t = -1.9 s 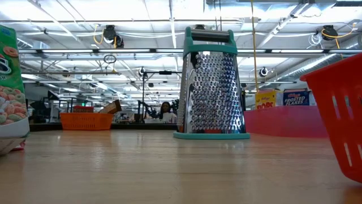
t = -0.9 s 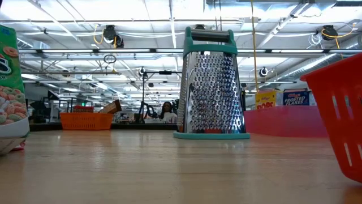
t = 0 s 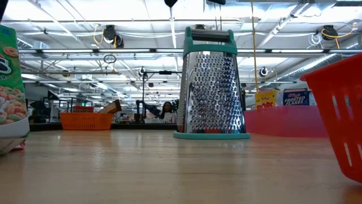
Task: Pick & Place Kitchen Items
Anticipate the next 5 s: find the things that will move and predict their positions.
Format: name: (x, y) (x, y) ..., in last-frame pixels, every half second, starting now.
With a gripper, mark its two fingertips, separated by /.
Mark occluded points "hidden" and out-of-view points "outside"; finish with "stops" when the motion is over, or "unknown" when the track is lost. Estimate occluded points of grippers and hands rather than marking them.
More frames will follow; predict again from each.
robot's left gripper: (224, 2)/outside (222, 7)/outside (222, 7)/outside (222, 7)/outside (222, 7)/outside (222, 7)/outside outside outside outside outside outside

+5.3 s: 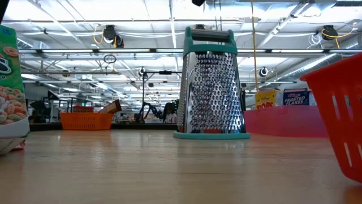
purple-labelled bottle with tan cap: hidden hidden (132, 7) (111, 40) (100, 63) (94, 78) (89, 89) (86, 95) (84, 100) (90, 104) (92, 111)
robot's left gripper: outside outside (135, 15)/(141, 11) (112, 45)/(120, 44) (98, 67)/(106, 68) (90, 81)/(97, 83) (88, 92)/(95, 94) (84, 96)/(91, 97) (83, 99)/(90, 100) (90, 103)/(98, 104) (89, 100)/(103, 103)
robot's right gripper: outside outside outside/(306, 9) (336, 16)/(304, 41) (307, 26)/(285, 41) (302, 28)/(281, 41) (295, 35)/(278, 43) (289, 43)/(275, 50) (280, 58)/(269, 61) stops

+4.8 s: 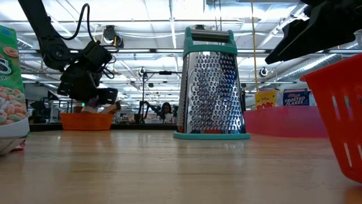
purple-labelled bottle with tan cap: (93, 106) (92, 115) stops
green Apple Jacks cereal box: (1, 90) (1, 90) (1, 90) (1, 90) (1, 90) (1, 90) (1, 90) (1, 90) (1, 90) (4, 82) (4, 80)
robot's left gripper: (89, 100)/(102, 103) (90, 100)/(104, 103) (95, 82)/(109, 84) (112, 78)/(121, 70) (105, 70)/(109, 53) (63, 78)/(64, 54) (33, 68)/(29, 36) (18, 60)/(11, 7) (3, 68)/outside outside outside

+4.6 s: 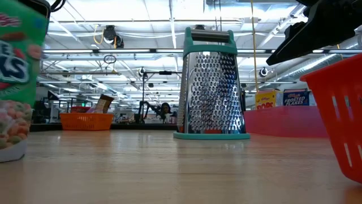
green Apple Jacks cereal box: (6, 79) (3, 80) (1, 80) (0, 81) (1, 81) (2, 81) (1, 81) (0, 80) (15, 70) (116, 3) (212, 3)
robot's right gripper: (280, 57)/(270, 62) (280, 57)/(270, 62) (283, 57)/(272, 63) (284, 56)/(273, 64) (284, 56)/(273, 64) (284, 56)/(273, 64) (284, 56)/(273, 64) (284, 56)/(273, 64) (284, 56)/(273, 64) (271, 24)/(260, 40) outside

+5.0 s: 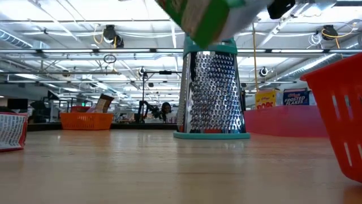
green Apple Jacks cereal box: (212, 3) (226, 3) (240, 4) (253, 3) (260, 0) hidden (293, 0) (283, 30) (278, 62) (274, 82) (269, 88)
robot's right gripper: outside outside outside/(230, 6) outside outside outside outside (276, 31)/(281, 33) (271, 60)/(277, 61) (270, 80)/(276, 80) (263, 85)/(269, 85)

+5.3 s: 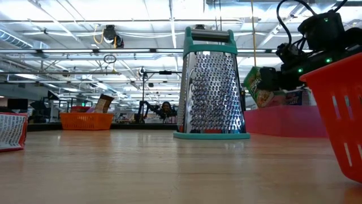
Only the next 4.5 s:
green Apple Jacks cereal box: (266, 90) (261, 92) (259, 104) (258, 110) stops
robot's left gripper: outside outside outside outside outside (120, 14)/(125, 6) outside outside outside outside
robot's right gripper: (259, 86)/(265, 86) (257, 89)/(263, 89) (251, 90)/(259, 90) (251, 89)/(259, 88) (247, 63)/(254, 65) (254, 33)/(256, 39) outside/(250, 9) outside outside/(263, 2) outside/(263, 2)

